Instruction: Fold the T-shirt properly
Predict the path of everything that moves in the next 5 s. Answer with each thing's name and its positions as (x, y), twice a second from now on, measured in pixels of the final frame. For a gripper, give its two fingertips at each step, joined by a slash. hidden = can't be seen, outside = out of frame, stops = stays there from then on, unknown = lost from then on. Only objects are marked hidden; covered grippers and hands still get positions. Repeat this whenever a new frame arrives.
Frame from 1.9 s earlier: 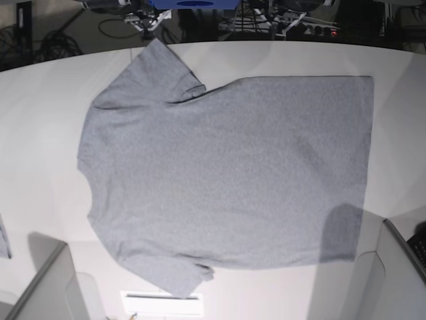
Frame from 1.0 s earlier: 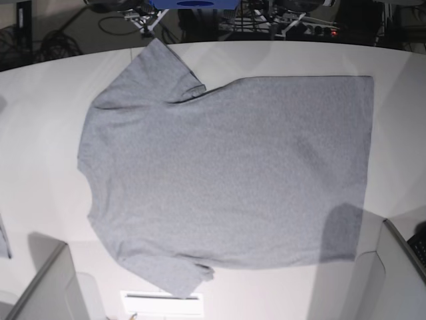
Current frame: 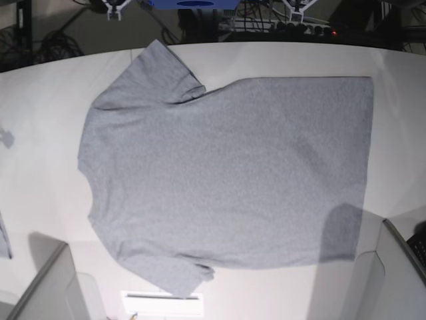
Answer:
robot's left gripper: (289, 3)/(289, 3) outside (353, 36)/(353, 36) (363, 52)/(363, 52) (381, 67)/(355, 74) (394, 49)/(376, 62) (394, 60)/(377, 72) (389, 72)/(373, 84) (370, 87)/(356, 97) (357, 90)/(357, 91) (359, 82)/(359, 82)
robot's right gripper: outside (89, 2)/(89, 2) (67, 58)/(67, 58) (124, 92)/(104, 84) (110, 93)/(98, 82) (138, 89)/(125, 79) (134, 81)/(134, 80) (135, 80)/(134, 80) (135, 81)/(135, 80) (135, 81)/(135, 81) (135, 76)/(134, 75)

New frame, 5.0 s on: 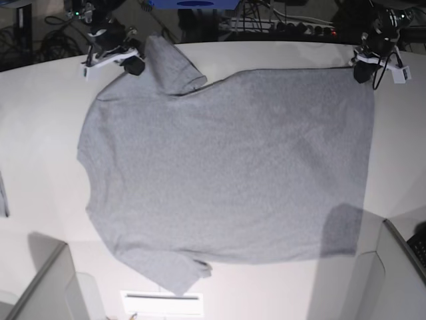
grey T-shirt: (222, 165) (223, 158) (223, 161) (225, 171) (224, 183) (223, 188) (222, 192) stops
robot's left gripper: (359, 82)/(359, 82) (361, 78)/(360, 78) (365, 93)/(364, 93) (362, 113)/(362, 113) (371, 135)/(370, 135) (365, 138)/(364, 138) (354, 153)/(353, 153) (350, 158)/(350, 158) (348, 162)/(347, 162) (350, 167)/(349, 167) (387, 168)/(364, 176)
robot's right gripper: (135, 76)/(134, 75) (134, 72)/(134, 72) (138, 96)/(138, 96) (140, 133)/(140, 132) (138, 150)/(137, 150) (134, 164)/(134, 163) (127, 180)/(127, 179) (135, 191)/(135, 191) (147, 201)/(146, 200) (143, 199)/(143, 198) (117, 203)/(108, 190)

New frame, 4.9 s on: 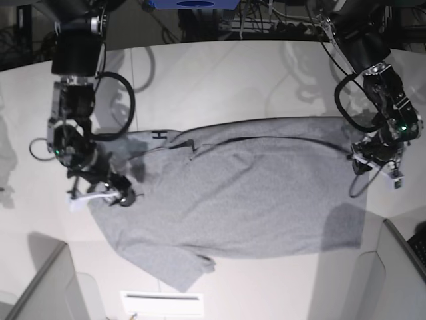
grey T-shirt: (222, 193) (222, 193) (222, 193) (222, 193) (222, 193) (221, 191) (222, 168) (224, 163) (232, 162) (235, 151) (234, 135)
robot's left gripper: (370, 168)/(355, 172) (399, 118)/(382, 133) (379, 112)/(367, 127) (377, 125)/(365, 141) (356, 132)/(355, 133) (366, 139)/(365, 139) (369, 108)/(368, 108) (376, 100)/(375, 100) (394, 119)/(393, 119) (394, 96)/(393, 97) (386, 74)/(385, 75)
robot's right gripper: (129, 205)/(119, 192) (103, 160)/(96, 146) (109, 143)/(103, 125) (95, 157)/(90, 139) (91, 152)/(89, 146) (72, 149)/(72, 148) (78, 126)/(78, 125) (72, 122)/(72, 121) (78, 145)/(78, 145) (83, 122)/(83, 121) (87, 88)/(87, 88)

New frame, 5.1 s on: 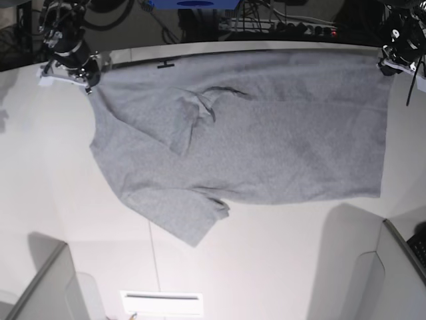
grey T-shirt: (234, 132) (230, 128) (227, 124) stops
robot's left gripper: (384, 73)/(383, 73) (373, 70)/(372, 70) (376, 69)/(376, 70) (388, 63)/(369, 68) (425, 89)/(403, 99) (385, 154)/(385, 154) (388, 152)/(388, 152) (387, 149)/(386, 149) (383, 143)/(382, 143) (383, 144)/(383, 144) (396, 151)/(378, 155)
robot's right gripper: (85, 86)/(85, 86) (85, 76)/(84, 76) (80, 76)/(80, 75) (82, 85)/(75, 65) (62, 119)/(56, 102) (99, 202)/(87, 187) (106, 227)/(88, 221) (113, 211)/(95, 211) (124, 204)/(106, 205) (131, 201)/(119, 202) (126, 199)/(125, 199)

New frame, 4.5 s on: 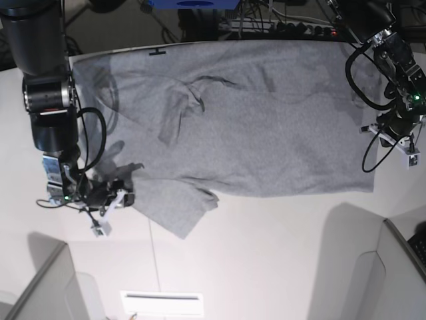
robot's left gripper: (383, 144)/(383, 144) (396, 151)/(378, 155) (385, 185)/(355, 189) (375, 187)/(347, 193) (368, 185)/(357, 188) (359, 185)/(358, 185) (365, 184)/(364, 184) (366, 177)/(365, 177) (375, 181)/(374, 181) (385, 172)/(384, 172) (387, 169)/(385, 169)
robot's right gripper: (131, 201)/(119, 202) (126, 199)/(125, 199) (126, 199)/(125, 199) (125, 199)/(125, 199) (125, 199)/(125, 199) (122, 203)/(122, 203) (119, 213)/(118, 213) (113, 214)/(112, 214) (105, 211)/(104, 211) (101, 206)/(100, 206) (91, 194)/(90, 195)

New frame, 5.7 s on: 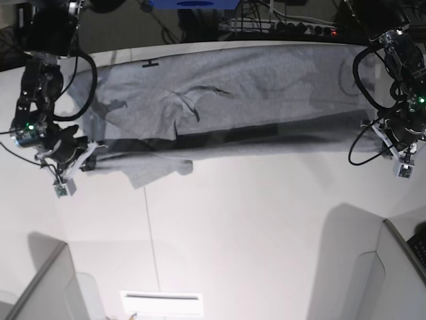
grey T-shirt: (223, 108) (222, 102) (222, 97) (221, 94) (221, 94) (219, 100) (216, 107) (214, 113) (212, 114) stops
robot's left gripper: (387, 151)/(385, 151) (382, 140)/(381, 139) (390, 130)/(389, 130) (377, 114)/(376, 113) (375, 103)/(374, 103) (390, 108)/(361, 97) (377, 89)/(377, 89) (354, 125)/(354, 125) (384, 148)/(384, 148) (405, 104)/(405, 104) (406, 106)/(406, 106)
robot's right gripper: (90, 172)/(90, 172) (95, 145)/(94, 145) (100, 136)/(99, 136) (90, 129)/(89, 129) (93, 119)/(93, 119) (92, 127)/(81, 127) (106, 150)/(106, 150) (81, 154)/(80, 154) (78, 167)/(78, 167) (104, 148)/(87, 146) (105, 139)/(98, 138)

